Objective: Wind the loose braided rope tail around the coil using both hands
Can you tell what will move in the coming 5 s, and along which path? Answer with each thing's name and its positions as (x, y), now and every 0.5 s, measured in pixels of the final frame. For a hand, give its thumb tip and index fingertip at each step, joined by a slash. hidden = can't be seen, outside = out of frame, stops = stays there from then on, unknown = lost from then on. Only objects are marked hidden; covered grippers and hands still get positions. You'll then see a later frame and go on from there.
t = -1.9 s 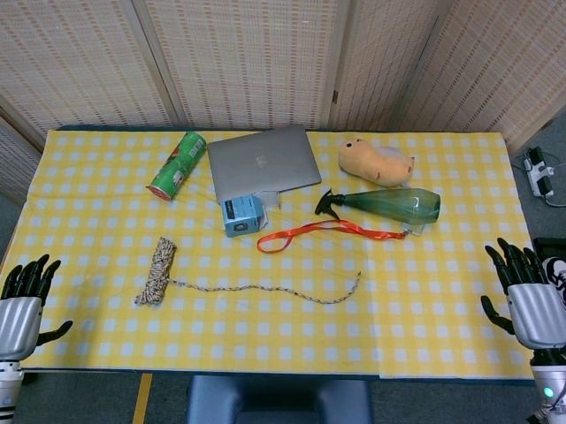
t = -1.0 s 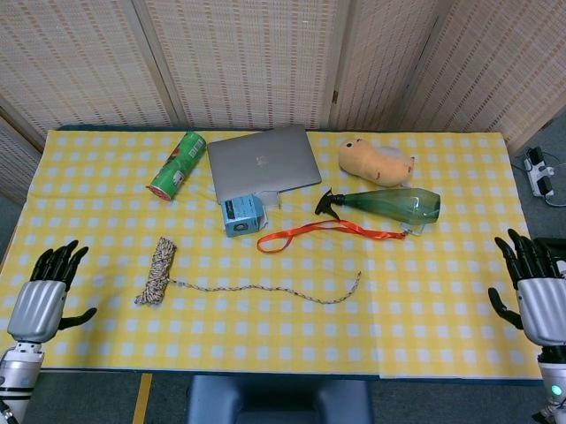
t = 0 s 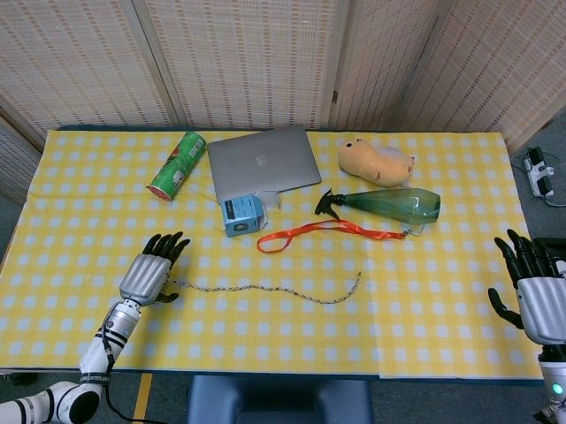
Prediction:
braided rope coil with tail: (184, 276) (182, 276) (174, 274) (174, 274) (176, 273) (179, 271) (186, 267) stops
left robot hand: (178, 295)/(189, 239) (162, 289)/(165, 236) (139, 289)/(135, 237) (143, 287)/(142, 254) (145, 281)/(144, 261) (148, 279)/(148, 260) (158, 275)/(160, 256) (166, 273)/(169, 254) stops
right robot hand: (491, 289)/(495, 238) (490, 291)/(494, 239) (490, 292)/(494, 241) (491, 293)/(495, 242) (490, 293)/(494, 242) (480, 293)/(482, 244) (438, 295)/(427, 257) (392, 300)/(375, 275) (358, 300)/(342, 285) (340, 296)/(328, 286) (332, 295)/(323, 287)

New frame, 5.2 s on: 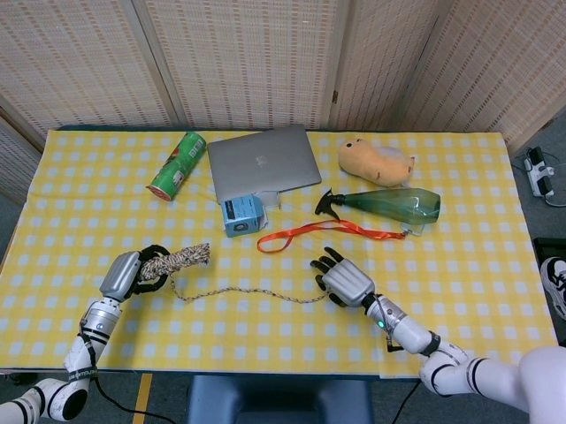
braided rope coil with tail: (190, 268) (188, 268) (188, 268) (187, 268) (189, 263) (201, 263) (226, 272) (247, 284) (248, 280) (224, 251) (203, 222)
left robot hand: (165, 275)/(169, 255) (164, 275)/(168, 256) (164, 274)/(168, 256) (164, 274)/(167, 255) (167, 271)/(170, 251) (181, 271)/(186, 250) (208, 281)/(216, 260) (231, 295)/(242, 272) (230, 292)/(241, 267) (208, 268)/(217, 240) (188, 243)/(194, 213)
right robot hand: (331, 295)/(323, 288) (329, 295)/(323, 289) (327, 294)/(322, 289) (325, 292)/(321, 288) (322, 289)/(319, 285) (307, 278)/(303, 274) (280, 257)/(276, 252) (266, 234)/(262, 229) (286, 224)/(282, 219) (300, 248)/(296, 243) (291, 279)/(285, 274)

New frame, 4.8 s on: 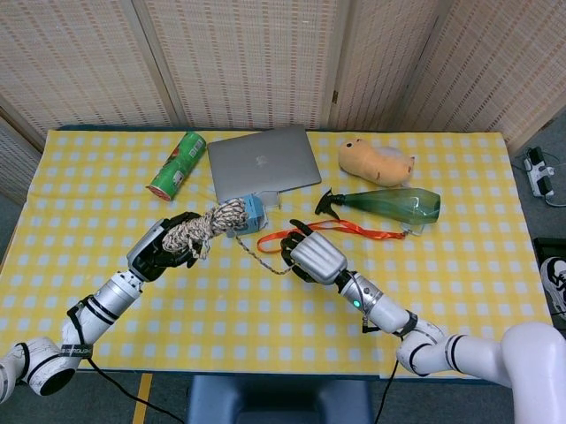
braided rope coil with tail: (210, 230) (192, 210) (180, 201) (181, 210) (195, 235) (216, 265) (232, 290) (236, 299) (229, 286) (211, 253) (197, 234)
left robot hand: (195, 252)/(203, 221) (179, 231)/(180, 201) (168, 218)/(165, 192) (172, 224)/(170, 200) (187, 248)/(189, 224) (205, 276)/(212, 254) (216, 299)/(229, 277) (220, 308)/(235, 285) (212, 297)/(227, 271) (196, 271)/(207, 242) (184, 254)/(192, 224)
right robot hand: (294, 269)/(289, 263) (286, 295)/(279, 291) (269, 314)/(262, 309) (254, 296)/(246, 291) (234, 260)/(225, 253) (229, 240)/(219, 230) (240, 234)/(231, 223) (257, 235)/(249, 227) (268, 250)/(260, 242) (270, 265)/(262, 258) (272, 274)/(263, 266)

